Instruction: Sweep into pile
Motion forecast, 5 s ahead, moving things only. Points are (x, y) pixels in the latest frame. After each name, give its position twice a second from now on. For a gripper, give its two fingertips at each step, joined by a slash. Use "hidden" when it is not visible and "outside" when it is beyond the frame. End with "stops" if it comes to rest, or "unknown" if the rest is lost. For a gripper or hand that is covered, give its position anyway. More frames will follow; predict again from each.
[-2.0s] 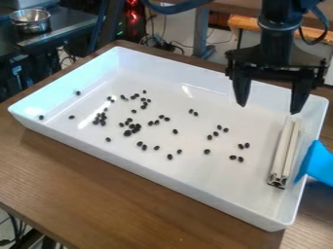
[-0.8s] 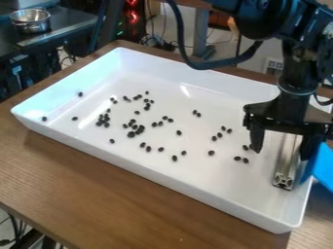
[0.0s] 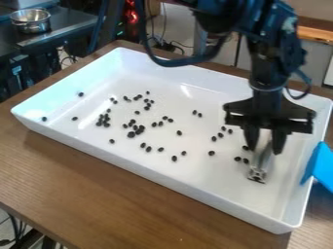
silver aluminium bar: (266, 149) (217, 135) (168, 122) (160, 110) (153, 99) (189, 130) (176, 141) (133, 134) (96, 120) (89, 105) (151, 102)
black beans: (151, 125) (143, 122) (122, 118) (105, 115) (89, 112) (89, 112) (88, 112) (86, 112) stops
black robot gripper: (252, 150)/(277, 154) (206, 136)/(228, 140) (157, 120)/(179, 124) (151, 108)/(172, 112) (144, 96)/(165, 99) (179, 132)/(201, 134) (167, 141)/(188, 145) (124, 132)/(144, 137) (89, 117)/(102, 125) (81, 102)/(95, 109) (143, 100)/(159, 105)

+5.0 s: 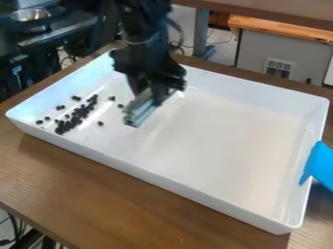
silver aluminium bar: (151, 102) (178, 98) (165, 94) (131, 90) (89, 89) (165, 84) (200, 105) (165, 105) (113, 106) (97, 102) (175, 72)
black beans: (83, 112) (83, 112) (83, 112) (81, 112) (78, 112) (78, 112) (78, 112) (79, 111) (76, 111) (71, 112) (71, 113)
black robot gripper: (143, 100)/(159, 105) (168, 102)/(187, 104) (156, 98)/(174, 97) (122, 94)/(141, 92) (82, 93)/(100, 90) (155, 89)/(174, 84) (189, 108)/(209, 103) (156, 108)/(175, 104) (104, 110)/(124, 105) (86, 106)/(109, 100) (165, 79)/(186, 74)

